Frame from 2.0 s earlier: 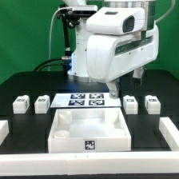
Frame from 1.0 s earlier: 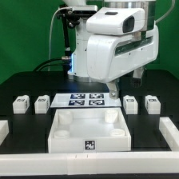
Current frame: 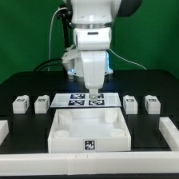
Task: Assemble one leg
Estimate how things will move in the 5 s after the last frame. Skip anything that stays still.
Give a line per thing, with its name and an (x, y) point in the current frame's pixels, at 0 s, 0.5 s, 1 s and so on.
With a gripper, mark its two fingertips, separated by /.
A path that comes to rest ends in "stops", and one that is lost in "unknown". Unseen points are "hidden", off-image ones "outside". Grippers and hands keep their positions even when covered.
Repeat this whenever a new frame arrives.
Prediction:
white square tabletop: (89, 130) (89, 130) (89, 130) (92, 129) (94, 129) (107, 132) (129, 136) (132, 136) (134, 136) stops
gripper: (94, 98)/(93, 89) (84, 115)/(81, 103) (84, 120)/(82, 109) (83, 115)/(82, 114) (83, 115)/(82, 114) (90, 118)/(90, 116) (115, 124)/(115, 122) (119, 124)/(119, 123) (120, 128)/(117, 119) (120, 131)/(116, 117) (119, 125)/(117, 112)

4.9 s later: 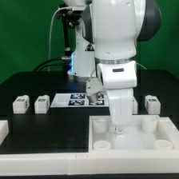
white table leg with tags: (153, 105) (153, 105) (153, 105) (153, 105) (153, 105) (153, 105) (153, 105) (154, 105) (155, 104) (156, 104) (156, 99)
gripper: (119, 130)/(116, 117) (129, 99)/(133, 90) (139, 98)/(156, 91) (145, 97)/(171, 94) (143, 95)/(169, 93) (144, 96)/(169, 95) (145, 99)/(170, 98) (145, 104)/(169, 104) (147, 105)/(166, 104) (152, 105)/(162, 104) (151, 103)/(162, 103)

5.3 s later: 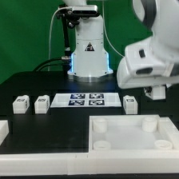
white table leg with tags: (155, 91) (161, 72) (166, 76) (170, 82) (165, 88) (166, 87) (165, 95) (163, 111) (165, 118) (165, 122) (164, 125)
gripper: (150, 90)/(162, 89) (154, 70)/(167, 69) (158, 69)/(172, 66) (161, 75)/(176, 73) (156, 78)/(171, 76) (157, 77)/(172, 75) (156, 83)/(172, 81) (154, 102)/(170, 100) (156, 112)/(171, 109) (156, 116)/(171, 114) (155, 117)/(171, 115)

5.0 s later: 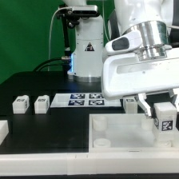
gripper: (155, 117)/(171, 115) (146, 119)/(177, 114) (146, 119)/outside (146, 118)/outside (148, 112)/outside (148, 119)/outside (147, 123)/outside (154, 120)/(171, 119) (154, 120)/(169, 124) (159, 120)/(166, 126) (154, 117)/(174, 129)

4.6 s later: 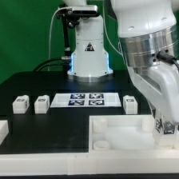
gripper: (159, 119)/(166, 126) (153, 118)/outside (147, 122)/outside (150, 126)/outside (157, 124)/(173, 126) (161, 123)/(168, 130) (159, 122)/(171, 131) (150, 122)/outside (146, 127)/outside (156, 126)/(173, 126) (159, 124)/(168, 130)

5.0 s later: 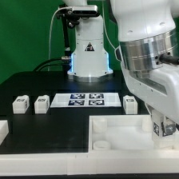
gripper: (159, 124)/(168, 130) (159, 123)/(170, 130) (151, 122)/outside (145, 129)/outside (154, 126)/(172, 125) (154, 124)/(166, 129) (156, 121)/(164, 130) (150, 123)/outside (149, 124)/outside (156, 125)/(177, 124) (158, 123)/(171, 128)

